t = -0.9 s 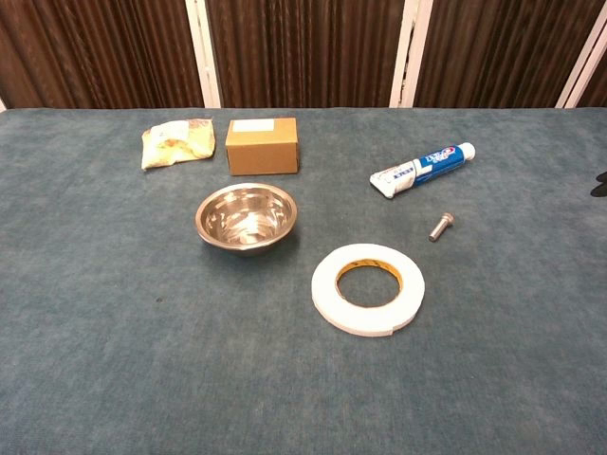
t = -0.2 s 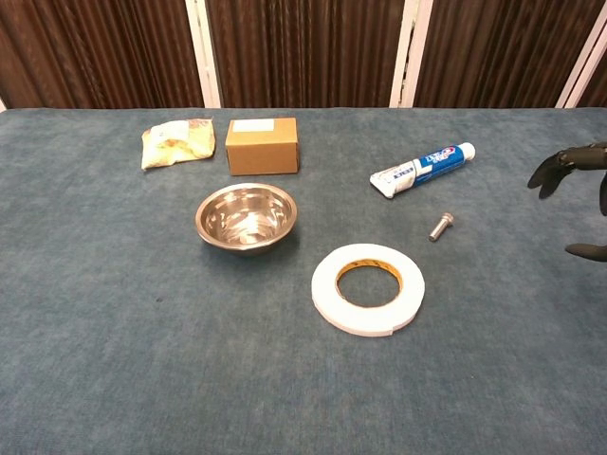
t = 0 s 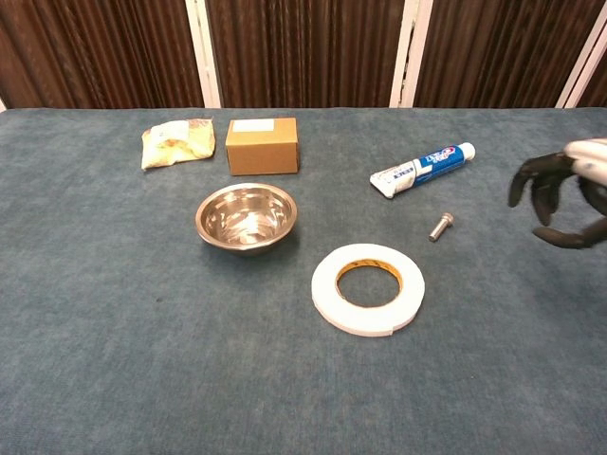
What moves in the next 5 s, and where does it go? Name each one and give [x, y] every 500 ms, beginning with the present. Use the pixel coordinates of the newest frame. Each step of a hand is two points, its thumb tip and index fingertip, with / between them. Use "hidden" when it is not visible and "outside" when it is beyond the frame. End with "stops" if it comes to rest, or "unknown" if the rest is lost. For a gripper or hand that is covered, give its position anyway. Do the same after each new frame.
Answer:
small silver bolt: [441, 227] [441, 227] [441, 227] [441, 227] [441, 227] [441, 227] [444, 229] [445, 230] [446, 223] [433, 230] [428, 232]
five-fingered robot hand: [535, 231]/[512, 204] [469, 224]/[457, 217] [457, 227]/[447, 220] [449, 234]/[438, 223] [444, 237]/[433, 225] [443, 242]/[431, 227] [441, 240]/[435, 230] [437, 238]/[434, 228] [439, 230]/[437, 218] [429, 232]/[428, 221] [424, 232]/[424, 223]

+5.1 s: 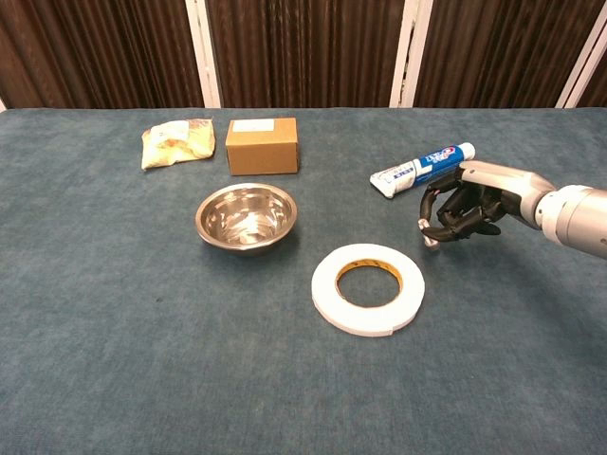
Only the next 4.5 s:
small silver bolt: [428, 232] [432, 236] [427, 234] [427, 236] [432, 239] [440, 244] [456, 246] [463, 246] stops
five-fingered robot hand: [424, 231]/[424, 223] [427, 234]/[428, 225] [423, 233]/[423, 224] [423, 235]/[423, 227] [428, 237]/[428, 229] [438, 242]/[437, 233] [455, 244]/[453, 234] [458, 245]/[453, 234] [473, 246]/[451, 208] [553, 240]/[524, 169]

